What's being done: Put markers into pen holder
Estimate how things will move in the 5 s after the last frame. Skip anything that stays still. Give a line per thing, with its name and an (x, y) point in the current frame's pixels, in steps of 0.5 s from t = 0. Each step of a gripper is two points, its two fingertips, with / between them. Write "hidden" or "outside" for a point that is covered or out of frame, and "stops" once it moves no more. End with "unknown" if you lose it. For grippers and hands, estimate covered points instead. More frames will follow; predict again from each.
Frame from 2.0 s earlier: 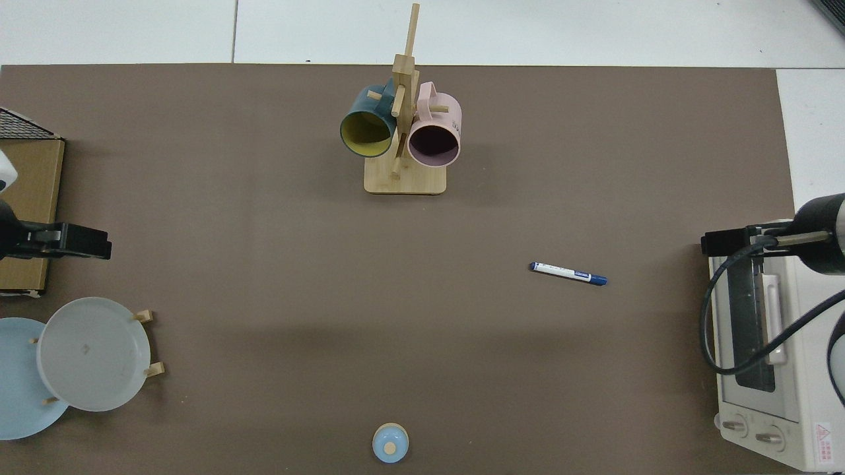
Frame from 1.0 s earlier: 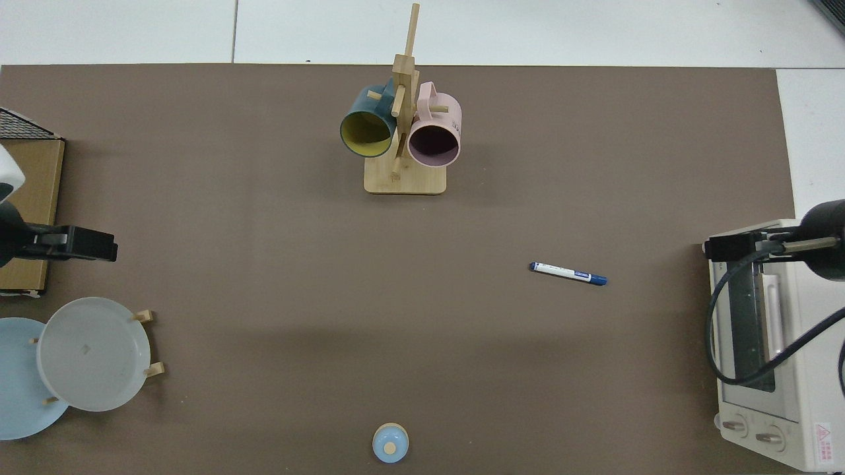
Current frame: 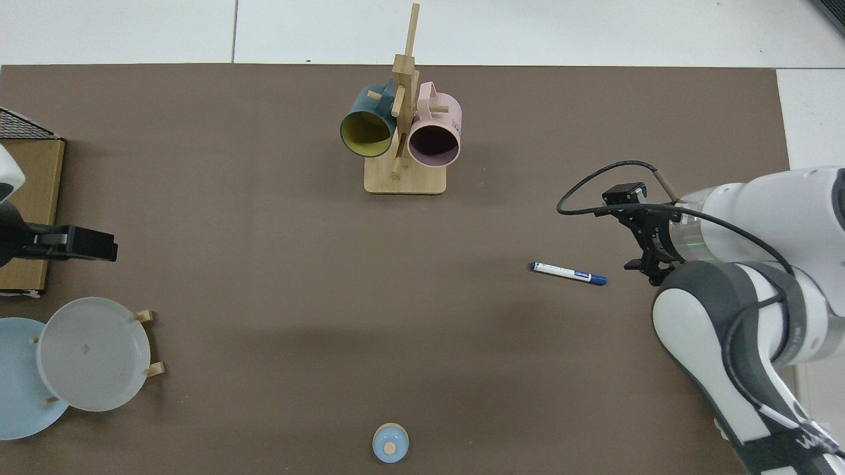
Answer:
white marker with blue cap: (568, 273) (568, 273) (568, 273) (568, 273) (568, 273) (565, 282) (559, 284) stops
robot's left gripper: (111, 253)/(37, 253) (111, 253)/(37, 253) (111, 253)/(37, 253) (111, 253)/(37, 253) (111, 253)/(37, 253) (110, 270)/(37, 269) (167, 278)/(96, 259) (190, 283)/(121, 261) (172, 278)/(100, 270) (161, 277)/(90, 275) (164, 277)/(93, 275)
robot's right gripper: (628, 263)/(600, 215) (606, 279)/(597, 229) (593, 294)/(587, 247) (590, 307)/(584, 262) (589, 294)/(583, 266) (584, 285)/(581, 274) (533, 251)/(533, 250) (559, 259)/(556, 251) (610, 311)/(586, 274) (593, 314)/(570, 275) (587, 303)/(572, 276)

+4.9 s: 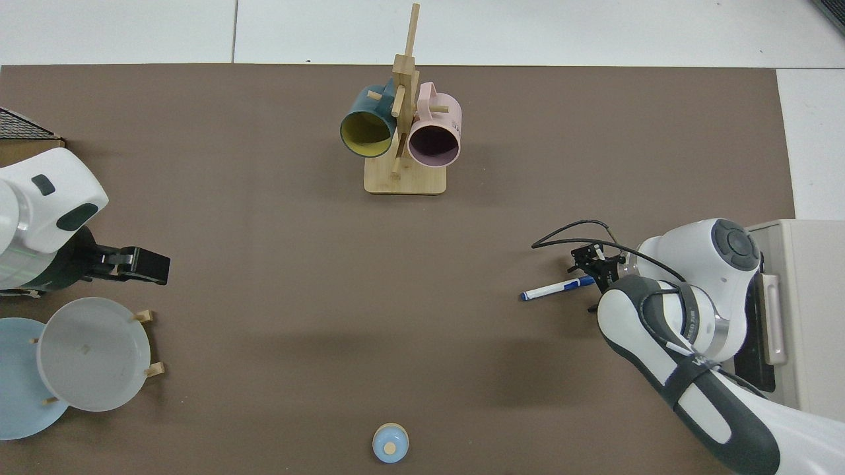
white marker with blue cap: (557, 288) (558, 297) (531, 283) (411, 293) (341, 302) (307, 312) (296, 317) (296, 317) (264, 306) (157, 283) (26, 262)
robot's left gripper: (163, 277)/(92, 275) (163, 279)/(94, 272) (155, 286)/(102, 247) (146, 260)/(129, 192) (169, 296)/(179, 227) (231, 318)/(242, 249) (270, 327)/(280, 279) (265, 322)/(267, 308) (251, 319)/(253, 305) (103, 291)/(103, 278) outside
robot's right gripper: (591, 309)/(571, 272) (579, 294)/(575, 285) (558, 284)/(554, 273) (433, 300)/(431, 286) (369, 312)/(369, 297) (341, 323)/(342, 308) (333, 328)/(334, 312) (331, 329)/(332, 314) (353, 327)/(355, 290) (495, 306)/(467, 251) (670, 265)/(617, 230)

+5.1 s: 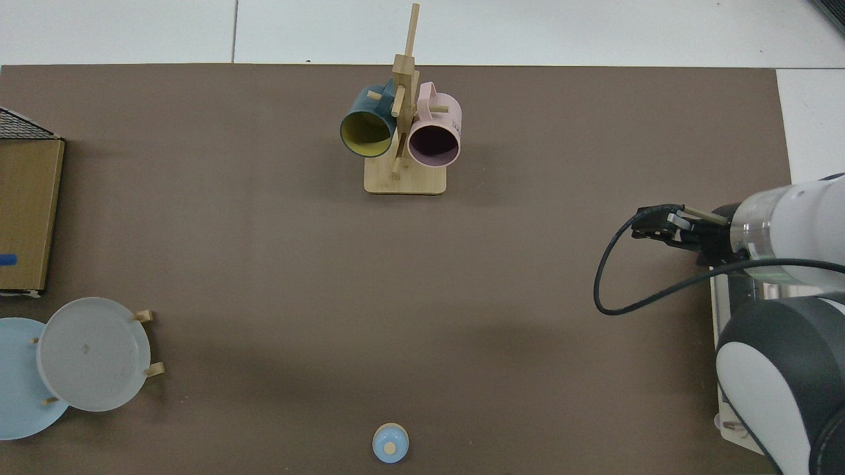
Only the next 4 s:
robot's left gripper: outside outside outside outside outside outside (29, 254)/outside (136, 237)/(72, 227) (89, 261)/(17, 254)
robot's right gripper: (699, 257)/(638, 232) (776, 253)/(702, 251) (807, 271)/(734, 263) (752, 272)/(679, 261) (779, 268)/(707, 256) (810, 257)/(731, 249) (814, 245)/(735, 248) stops

